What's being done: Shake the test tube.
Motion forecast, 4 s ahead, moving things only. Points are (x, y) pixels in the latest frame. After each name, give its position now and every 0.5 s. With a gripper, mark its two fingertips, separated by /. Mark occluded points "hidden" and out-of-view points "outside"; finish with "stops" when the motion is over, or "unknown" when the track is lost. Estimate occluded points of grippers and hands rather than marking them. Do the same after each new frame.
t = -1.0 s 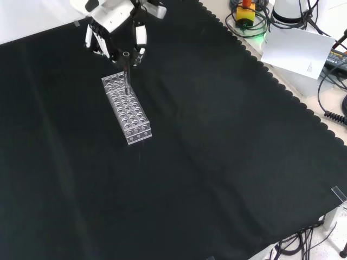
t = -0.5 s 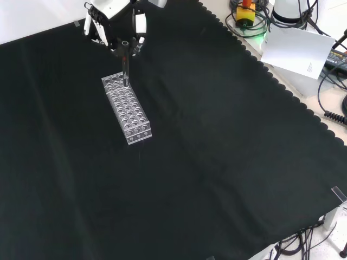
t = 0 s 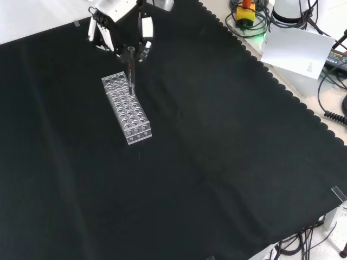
clear glass test tube: (131, 71) (125, 61) (119, 52) (110, 35) (115, 45) (131, 69) (130, 72) (118, 61) (111, 55)
robot gripper: (126, 58)/(136, 56) (120, 49)/(129, 47) (113, 40)/(123, 39) (104, 24)/(113, 23) (109, 34)/(119, 33) (125, 57)/(135, 55) (125, 61)/(135, 59) (112, 52)/(122, 50) (105, 46)/(114, 44)

